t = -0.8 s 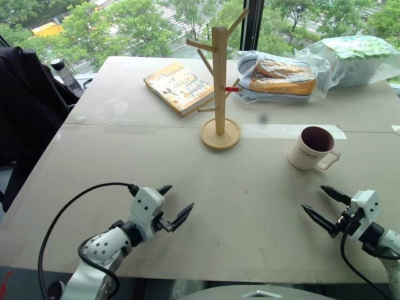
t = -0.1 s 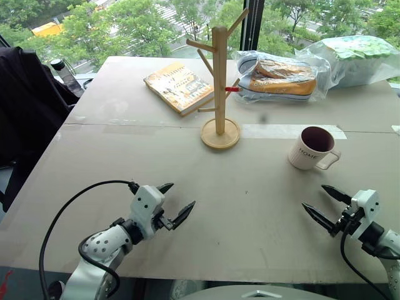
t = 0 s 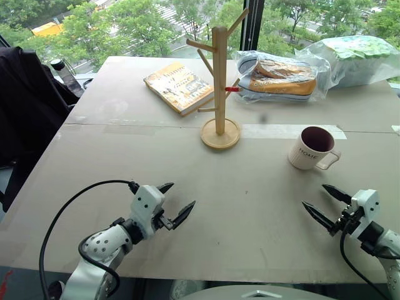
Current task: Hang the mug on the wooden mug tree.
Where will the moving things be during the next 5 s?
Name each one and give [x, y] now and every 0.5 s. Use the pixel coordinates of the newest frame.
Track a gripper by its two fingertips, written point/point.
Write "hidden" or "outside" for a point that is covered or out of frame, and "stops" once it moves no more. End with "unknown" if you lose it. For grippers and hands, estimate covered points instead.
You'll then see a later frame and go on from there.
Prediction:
pale pink HOME mug: [313, 148] [313, 148] [313, 152] [307, 156] [286, 147] [261, 133] [242, 121] [231, 111] [235, 110] [232, 112] [229, 114]
left gripper: [174, 183]/[196, 201] [196, 169]/[213, 196] [209, 159]/[225, 190] [209, 155]/[226, 185] [205, 148]/[224, 177] [196, 144]/[219, 170] [183, 137]/[207, 158] [175, 136]/[200, 153] [171, 136]/[197, 154] [172, 165]/[196, 180] [173, 186]/[196, 200]
right gripper: [301, 201]/[322, 184] [320, 165]/[344, 162] [325, 163]/[332, 161] [321, 163]/[326, 158] [304, 141]/[307, 137] [282, 120]/[285, 116] [263, 104]/[266, 100] [251, 94]/[254, 89] [246, 97]/[257, 82] [268, 153]/[282, 136] [283, 194]/[299, 175]

